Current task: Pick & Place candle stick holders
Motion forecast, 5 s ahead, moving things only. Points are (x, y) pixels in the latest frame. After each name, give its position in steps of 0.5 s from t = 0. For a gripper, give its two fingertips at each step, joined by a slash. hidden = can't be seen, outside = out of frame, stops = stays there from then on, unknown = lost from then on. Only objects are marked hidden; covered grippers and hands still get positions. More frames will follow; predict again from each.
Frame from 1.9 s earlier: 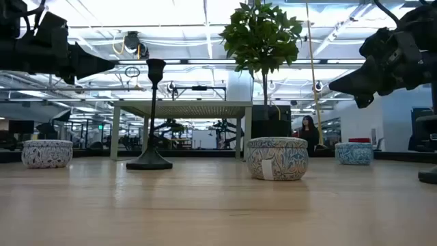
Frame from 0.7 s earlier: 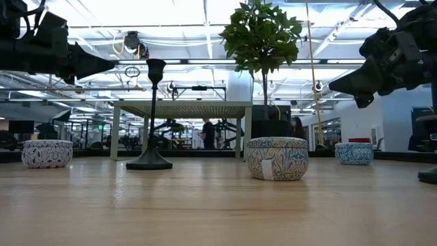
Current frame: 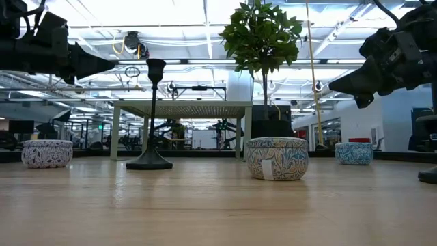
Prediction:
robot's left gripper: (115, 66)/(115, 65) (115, 66)/(115, 65) (115, 66)/(115, 65) (115, 66)/(115, 65) (115, 66)/(115, 65) (115, 66)/(115, 65) (115, 66)/(115, 65) (115, 66)/(115, 65) (115, 66)/(115, 65) (115, 65)/(115, 64) (115, 50)/(114, 47)
robot's right gripper: (332, 89)/(332, 89) (332, 89)/(332, 89) (332, 89)/(332, 89) (332, 89)/(332, 89) (332, 89)/(332, 89) (332, 89)/(332, 89) (332, 89)/(332, 89) (332, 89)/(332, 89) (332, 89)/(332, 89) (327, 70)/(327, 70) (322, 53)/(322, 53)

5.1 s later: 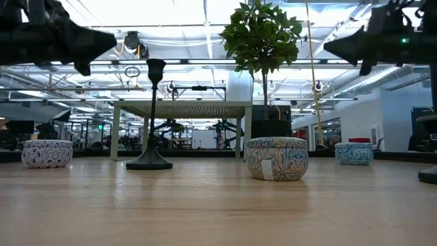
black candlestick holder: (152, 115) (152, 115) (152, 115) (155, 102) (160, 69) (166, 37) (164, 44) (160, 61) (156, 79) (156, 82) (156, 82)
robot's left gripper: (118, 42)/(115, 38) (130, 74)/(124, 64) (151, 94)/(144, 86) (167, 111)/(166, 110) (190, 27)/(190, 27) (178, 14)/(178, 14) (169, 65)/(169, 65) (165, 85)/(166, 85) (164, 87)/(166, 87) (157, 92)/(165, 91) (153, 63)/(158, 57)
robot's right gripper: (324, 47)/(324, 48) (322, 31)/(322, 35) (321, 37)/(317, 45) (320, 39)/(316, 46) (319, 43)/(315, 49) (318, 46)/(314, 51) (318, 43)/(315, 46) (318, 44)/(315, 47) (318, 44)/(315, 47) (318, 46)/(314, 49) (318, 69)/(314, 69)

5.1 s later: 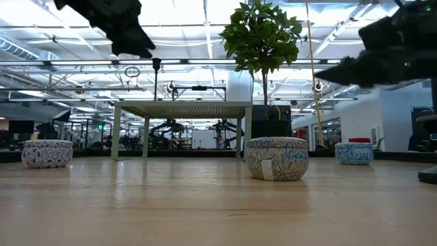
black candlestick holder: (429, 175) (429, 175) (429, 175) (429, 175) (428, 159) (389, 84) (248, 39) (214, 50) (188, 62) (196, 72) (195, 78)
robot's left gripper: (153, 57)/(155, 49) (158, 56)/(157, 47) (177, 58)/(176, 51) (183, 49)/(183, 41) (185, 47)/(183, 41) (184, 49)/(184, 44) (179, 25)/(178, 20) outside outside stops
robot's right gripper: (325, 81)/(317, 81) outside/(414, 52) outside/(429, 50) outside outside outside (225, 4)/(225, 4) (171, 16)/(171, 16) (189, 59)/(189, 59) (191, 66)/(192, 66) (192, 76)/(192, 76)

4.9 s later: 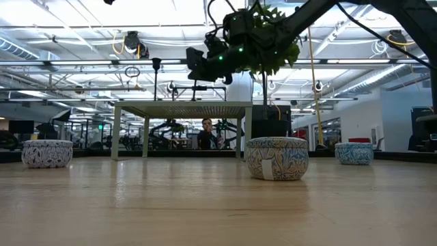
black candlestick holder: hidden hidden hidden hidden hidden hidden hidden hidden (104, 23) (179, 22) (223, 44)
robot's left gripper: outside outside (141, 12)/(139, 2) (118, 36)/(109, 25) (68, 63)/(52, 46) (5, 116)/outside outside outside outside (186, 2)/(186, 2) (229, 34)/(229, 34)
robot's right gripper: (191, 75)/(191, 75) (191, 77)/(193, 78) (190, 85)/(196, 86) (191, 80)/(200, 79) (204, 92)/(212, 89) (208, 85)/(214, 82) (206, 76)/(212, 74) (205, 75)/(210, 73) (232, 50)/(236, 48) (267, 66)/(271, 66) (281, 89)/(283, 88)

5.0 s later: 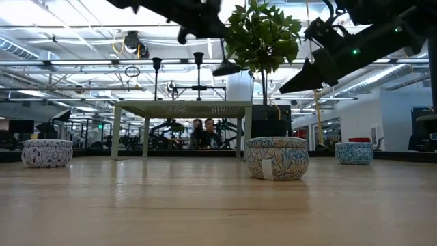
black candlestick holder: (223, 44) (225, 65) (224, 73) (223, 76) stops
robot's left gripper: (229, 34)/(229, 34) (235, 66)/(235, 66) (229, 72)/(229, 72) (230, 77)/(230, 77) (229, 75)/(235, 73) (224, 77)/(231, 76) (219, 73)/(226, 73) (208, 58)/(215, 58) (163, 33)/(165, 30) (114, 39)/(115, 32) (70, 94)/(73, 88)

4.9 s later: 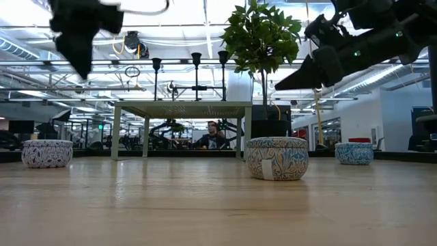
purple and white patterned tin: (47, 154) (47, 154) (47, 154) (47, 154) (48, 154) (49, 154) (53, 153) (63, 152) (73, 151) (99, 126) (125, 101)
robot's left gripper: (84, 79)/(87, 71) (49, 129)/(57, 127) (52, 136)/(57, 134) (50, 136)/(58, 133) (38, 144)/(48, 144) (36, 155)/(49, 155) (50, 159)/(63, 155) (48, 159)/(59, 156) (70, 155)/(83, 152) (105, 144)/(125, 137) (144, 103)/(161, 90)

